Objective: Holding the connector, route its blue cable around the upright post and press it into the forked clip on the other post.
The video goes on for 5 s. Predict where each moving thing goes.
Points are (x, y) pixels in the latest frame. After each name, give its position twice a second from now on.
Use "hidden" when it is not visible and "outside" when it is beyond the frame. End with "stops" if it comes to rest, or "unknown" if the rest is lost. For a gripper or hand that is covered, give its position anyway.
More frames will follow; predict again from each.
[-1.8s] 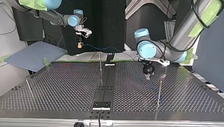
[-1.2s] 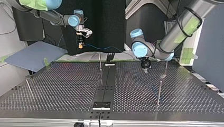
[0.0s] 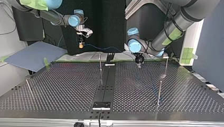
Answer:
robot's left gripper: (141, 65) (139, 64) (136, 60) (131, 59) (132, 58) (133, 56) (131, 55) (130, 54) (125, 53) (122, 52) (116, 50)

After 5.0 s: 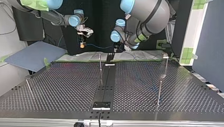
robot's left gripper: (116, 50) (110, 49) (109, 51) (111, 52) (112, 51) (110, 49) (110, 49) (111, 50) (110, 50) (110, 50) (107, 50)
robot's right gripper: (83, 45) (85, 46) (86, 46) (86, 46) (88, 46) (88, 46) (89, 46) (88, 46) (87, 46) (84, 47) (84, 48)

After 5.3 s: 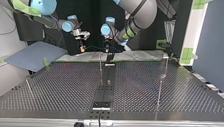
robot's left gripper: (107, 51) (106, 54) (106, 54) (106, 55) (106, 55) (106, 56) (108, 56) (108, 57) (107, 59) (108, 60) (109, 59)
robot's right gripper: (83, 49) (83, 51) (83, 51) (82, 53) (81, 53) (81, 53) (81, 53) (81, 53) (79, 54) stops

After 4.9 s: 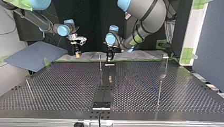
robot's left gripper: (109, 59) (108, 58) (105, 55) (104, 54) (104, 51) (103, 51) (103, 51) (105, 51) (109, 51) (111, 47) (113, 42)

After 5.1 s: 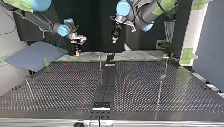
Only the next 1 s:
robot's left gripper: (114, 40) (118, 34) (121, 31)

